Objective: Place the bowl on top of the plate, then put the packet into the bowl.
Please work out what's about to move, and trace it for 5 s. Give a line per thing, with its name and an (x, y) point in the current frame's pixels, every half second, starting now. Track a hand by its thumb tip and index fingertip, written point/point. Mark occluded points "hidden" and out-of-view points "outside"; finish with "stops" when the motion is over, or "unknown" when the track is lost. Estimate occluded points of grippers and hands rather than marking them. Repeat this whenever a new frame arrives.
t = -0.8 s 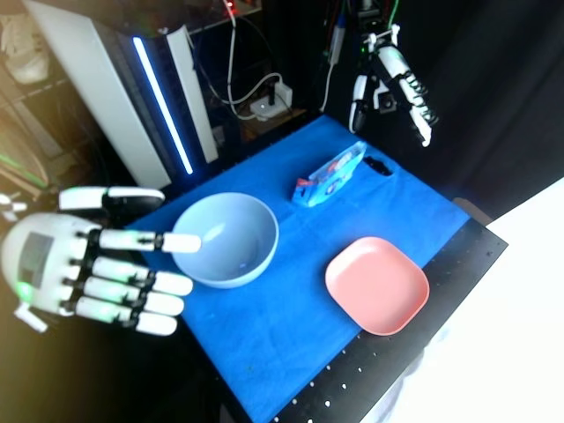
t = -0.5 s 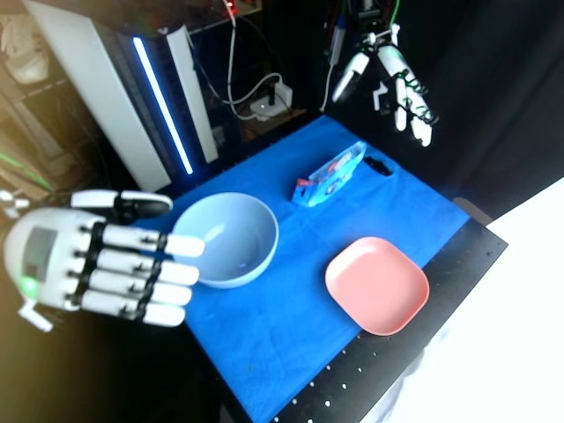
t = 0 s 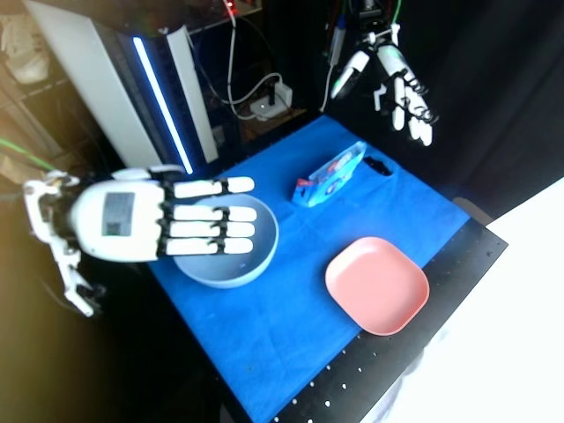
light blue bowl: (226, 240) (226, 240) (249, 249) (237, 256) (264, 263) (314, 255) (363, 256) (382, 263) (388, 266) (390, 268) (385, 269)
left robot hand: (184, 172)/(253, 184) (191, 200)/(261, 222) (219, 218)/(255, 228) (232, 217)/(259, 228) (251, 219)/(278, 225) (306, 222)/(332, 228) (352, 223)/(375, 227) (358, 230)/(379, 231) (351, 233)/(377, 238) (342, 227)/(383, 239) (322, 214)/(390, 224)
right robot hand: (334, 98)/(397, 129) (333, 102)/(395, 131) (334, 105)/(396, 132) (336, 107)/(397, 130) (336, 109)/(397, 134) (337, 110)/(398, 134) (337, 111)/(398, 137) (336, 110)/(397, 137) (336, 110)/(397, 137) (335, 112)/(398, 137) (337, 118)/(400, 139)

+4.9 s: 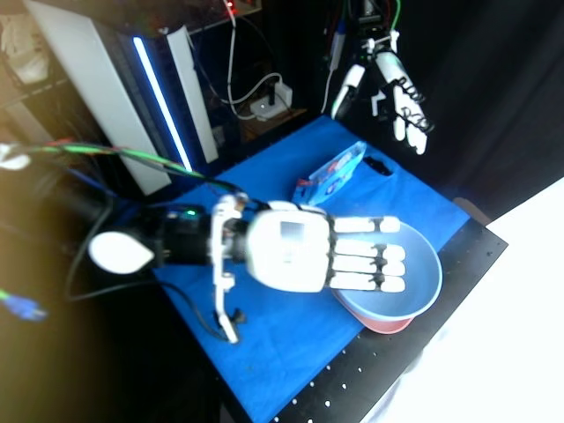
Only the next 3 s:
blue packet: (330, 175) (343, 165) (357, 154) (371, 143) (381, 193) (391, 243) (399, 284)
left robot hand: (329, 216)/(398, 225) (296, 208)/(358, 220) (263, 200)/(317, 216) (230, 192)/(276, 211) (228, 193)/(273, 212) (227, 195)/(270, 213) (226, 196)/(267, 213)
right robot hand: (334, 118)/(399, 139) (348, 115)/(401, 136) (362, 112)/(403, 133) (375, 109)/(405, 130) (373, 142)/(421, 173) (370, 175)/(439, 215) (368, 201)/(452, 249)

